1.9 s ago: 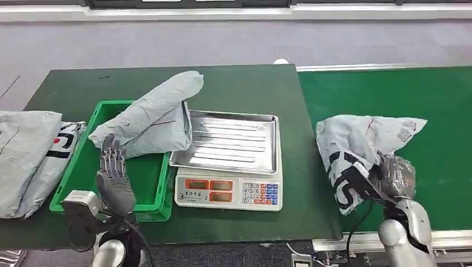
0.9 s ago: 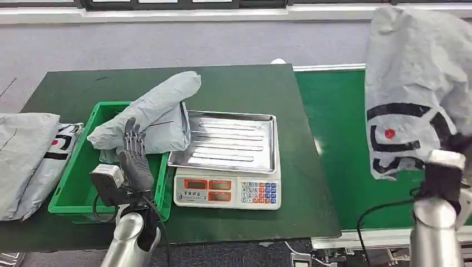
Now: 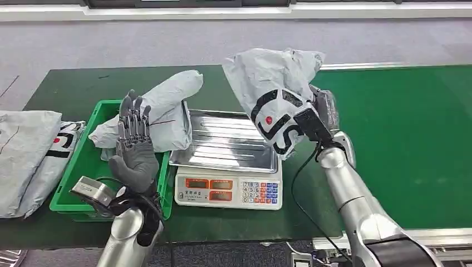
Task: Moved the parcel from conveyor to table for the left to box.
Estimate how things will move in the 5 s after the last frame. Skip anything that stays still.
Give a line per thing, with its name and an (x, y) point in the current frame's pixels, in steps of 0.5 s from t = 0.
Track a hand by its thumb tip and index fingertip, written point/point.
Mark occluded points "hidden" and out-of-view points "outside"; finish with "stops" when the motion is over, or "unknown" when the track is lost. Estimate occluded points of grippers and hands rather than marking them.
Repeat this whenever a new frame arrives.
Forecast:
grey plastic parcel with black and red print: (274, 96) (249, 103) (244, 111) (238, 118) (235, 122) (236, 122) (237, 123) (237, 123) (234, 122) (231, 121) (228, 126)
left robot hand: (114, 160)/(124, 100) (114, 159)/(126, 100) (110, 162)/(116, 105) (107, 164)/(106, 111) (127, 154)/(129, 109) (182, 136)/(199, 102) (223, 140)/(244, 110) (232, 142)/(250, 113) (219, 124)/(231, 95) (206, 105)/(212, 77) (205, 112)/(208, 86)
right robot hand: (301, 102)/(310, 86) (277, 103)/(281, 88) (270, 114)/(275, 90) (263, 124)/(269, 92) (279, 156)/(281, 106) (312, 210)/(317, 130) (306, 230)/(332, 137) (287, 216)/(320, 129) (271, 203)/(303, 117) (256, 189)/(285, 105) (251, 184)/(276, 101)

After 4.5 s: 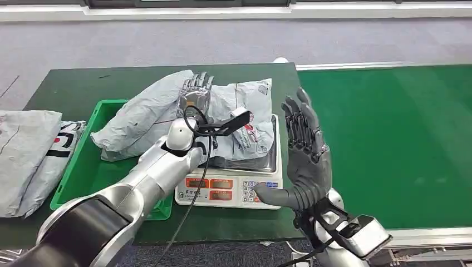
grey plastic parcel with black and red print: (231, 121) (228, 126) (221, 137) (223, 113) (224, 89) (177, 82) (108, 90) (91, 113) (98, 124) (105, 135) (109, 142)
left robot hand: (206, 105)/(212, 77) (205, 112)/(208, 86) (201, 127)/(198, 111) (206, 113)/(204, 95) (210, 100)/(211, 79) (162, 102)/(160, 80) (90, 118)/(81, 96) (68, 147)/(58, 124) (51, 172)/(54, 135) (33, 197)/(49, 146) (34, 212)/(60, 150)
right robot hand: (256, 189)/(285, 105) (251, 184)/(276, 101) (243, 173)/(259, 90) (245, 169)/(266, 93) (248, 164)/(272, 96) (250, 187)/(276, 115) (254, 221)/(280, 140) (264, 225)/(293, 145) (293, 232)/(322, 149) (322, 238)/(351, 153) (358, 235)/(389, 153)

